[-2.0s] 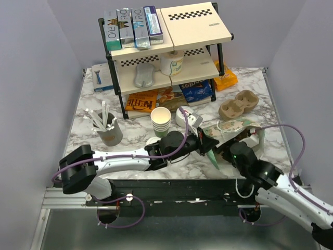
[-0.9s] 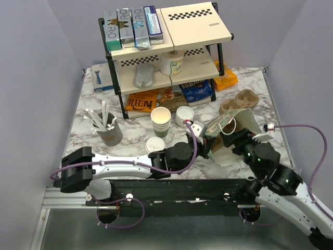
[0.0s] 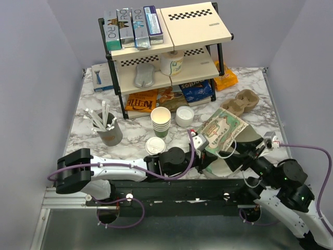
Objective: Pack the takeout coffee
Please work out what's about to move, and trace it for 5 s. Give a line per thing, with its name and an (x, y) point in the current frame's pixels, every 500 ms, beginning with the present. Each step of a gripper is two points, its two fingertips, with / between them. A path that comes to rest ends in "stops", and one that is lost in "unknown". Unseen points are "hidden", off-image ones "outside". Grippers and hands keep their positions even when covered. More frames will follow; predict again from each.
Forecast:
green printed paper bag: (229, 140) (229, 135) (232, 141) (231, 140) (227, 136) (221, 134) (216, 134) (212, 134) (211, 135) (203, 137) (209, 131)
robot's left gripper: (217, 156)/(217, 156) (216, 144)/(216, 144) (219, 147)/(219, 147) (223, 152)/(223, 152) (224, 148)/(224, 148) (222, 146)/(222, 146) (221, 147)/(221, 147) (219, 148)/(219, 148) (210, 143)/(210, 143) (203, 147)/(203, 147) (206, 134)/(206, 134)
robot's right gripper: (220, 151)/(229, 142) (235, 148)/(243, 146) (231, 141)/(235, 143) (226, 151)/(228, 154) (221, 140)/(222, 142) (217, 135)/(218, 136) (213, 134)/(213, 134) (205, 131)/(205, 131) (214, 131)/(214, 131) (207, 138)/(207, 138) (211, 131)/(215, 132)

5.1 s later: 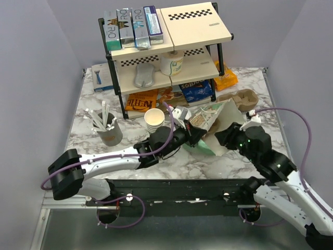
green printed paper bag: (211, 129) (213, 126) (213, 125) (213, 124) (210, 132) (211, 147) (211, 151) (217, 145) (224, 139) (227, 135) (228, 142)
brown pulp cup carrier: (204, 131) (209, 130) (210, 130) (212, 128) (209, 132) (207, 146) (206, 154) (211, 148) (218, 140) (221, 137) (221, 142)
robot's left gripper: (206, 129)/(206, 129) (205, 120)/(205, 120) (208, 121)/(208, 121) (196, 125)/(211, 122) (189, 129)/(204, 141) (198, 122)/(210, 141) (197, 128)/(204, 141) (203, 128)/(203, 128) (209, 124)/(209, 124) (212, 120)/(212, 120) (211, 131)/(211, 131)
robot's right gripper: (216, 133)/(223, 134) (244, 119)/(261, 119) (221, 124)/(239, 129) (228, 128)/(228, 128) (228, 121)/(228, 121) (219, 131)/(219, 131) (219, 136)/(219, 136) (218, 133)/(225, 111) (242, 119)/(262, 109) (225, 132)/(229, 130) (223, 144)/(225, 144)

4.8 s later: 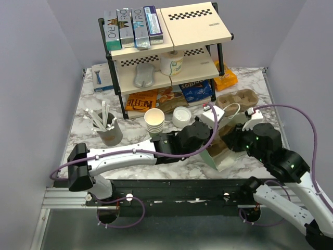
green printed paper bag: (227, 141) (229, 145) (246, 145) (247, 142) (249, 139) (250, 136) (249, 136) (249, 135) (254, 137) (256, 128) (259, 131)
brown pulp cup carrier: (221, 140) (221, 144) hidden hidden hidden (240, 134) (240, 134) (239, 133) hidden hidden (245, 135)
robot's left gripper: (214, 127)/(214, 127) (217, 140)/(217, 140) (236, 131)/(236, 131) (234, 124)/(234, 124) (235, 128)/(235, 128) (232, 126)/(232, 126) (234, 128)/(234, 128) (231, 127)/(231, 127) (242, 134)/(242, 134) (240, 125)/(240, 125) (243, 128)/(243, 128)
robot's right gripper: (223, 136)/(225, 136) (223, 147)/(225, 147) (236, 132)/(241, 133) (243, 134)/(243, 134) (233, 139)/(233, 139) (233, 139)/(233, 139) (239, 144)/(239, 144) (229, 136)/(230, 136) (228, 126)/(230, 129) (228, 122)/(234, 127) (233, 128)/(246, 137)

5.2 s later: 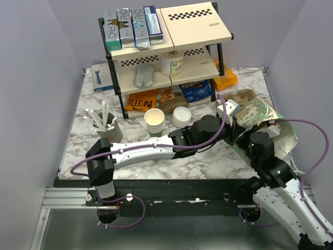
green printed paper bag: (260, 132) (251, 130) (242, 129) (243, 132) (245, 127) (247, 121) (240, 126) (230, 136) (222, 143) (219, 145) (219, 145)
brown pulp cup carrier: (245, 135) (241, 134) (237, 133) (238, 132) (239, 125) hidden hidden (229, 143) (221, 149) (218, 151) (218, 151)
robot's left gripper: (243, 127)/(243, 127) (250, 128)/(250, 128) (231, 127)/(231, 127) (232, 124)/(232, 124) (234, 114)/(234, 114) (234, 118)/(234, 118) (231, 115)/(231, 115) (215, 117)/(215, 117) (204, 118)/(212, 124) (191, 106)/(207, 116) (138, 121)/(157, 125)
robot's right gripper: (232, 127)/(245, 135) (233, 125)/(242, 130) (246, 123)/(246, 123) (248, 126)/(248, 126) (247, 123)/(253, 127) (234, 123)/(239, 125) (241, 117)/(250, 122) (246, 115)/(263, 116) (239, 113)/(257, 113) (233, 115)/(251, 109) (175, 134)/(186, 118)

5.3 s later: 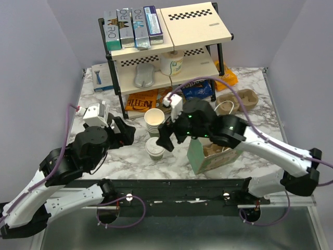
robot's left gripper: (115, 130)/(134, 128) (108, 135)/(127, 131) (109, 136)/(128, 132) (109, 136)/(128, 132) (110, 135)/(129, 131) (110, 135)/(129, 131) stops
robot's right gripper: (157, 143)/(169, 127) (147, 149)/(161, 136) (146, 151)/(159, 138) (146, 150)/(159, 137) (146, 150)/(159, 137) (146, 152)/(158, 138) (147, 151)/(159, 138) (148, 150)/(160, 137) (148, 152)/(160, 139) (147, 154)/(159, 140) (147, 149)/(161, 137)

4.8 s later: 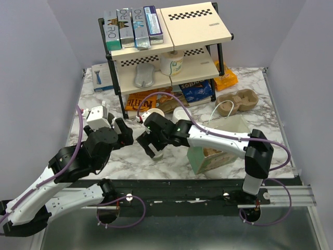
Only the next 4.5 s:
green printed paper bag: (219, 145) (219, 145) (219, 145) (219, 145) (219, 145) (219, 145) (219, 145) (220, 146) (210, 134) (209, 140)
brown pulp cup carrier: (218, 151) (218, 151) (218, 151) (218, 151) (218, 151) (218, 151) (218, 151) (218, 151) (204, 137) (206, 141)
green coffee cup with white lid: (156, 148) (157, 146) (157, 146) (160, 140) (172, 128) (217, 105) (251, 92) (261, 94) (250, 107) (237, 129)
robot's left gripper: (112, 133)/(131, 130) (112, 133)/(131, 130) (112, 132)/(132, 129) (113, 131)/(132, 128) (120, 125)/(139, 123) (161, 112)/(179, 118) (203, 113)/(216, 126) (214, 123)/(214, 123) (204, 109)/(204, 109) (208, 126)/(208, 126)
robot's right gripper: (147, 152)/(160, 140) (148, 147)/(162, 137) (149, 148)/(162, 139) (151, 146)/(164, 136) (168, 132)/(182, 120) (211, 97)/(231, 94) (249, 91)/(270, 93) (256, 95)/(276, 96) (248, 109)/(264, 103) (240, 137)/(252, 127)

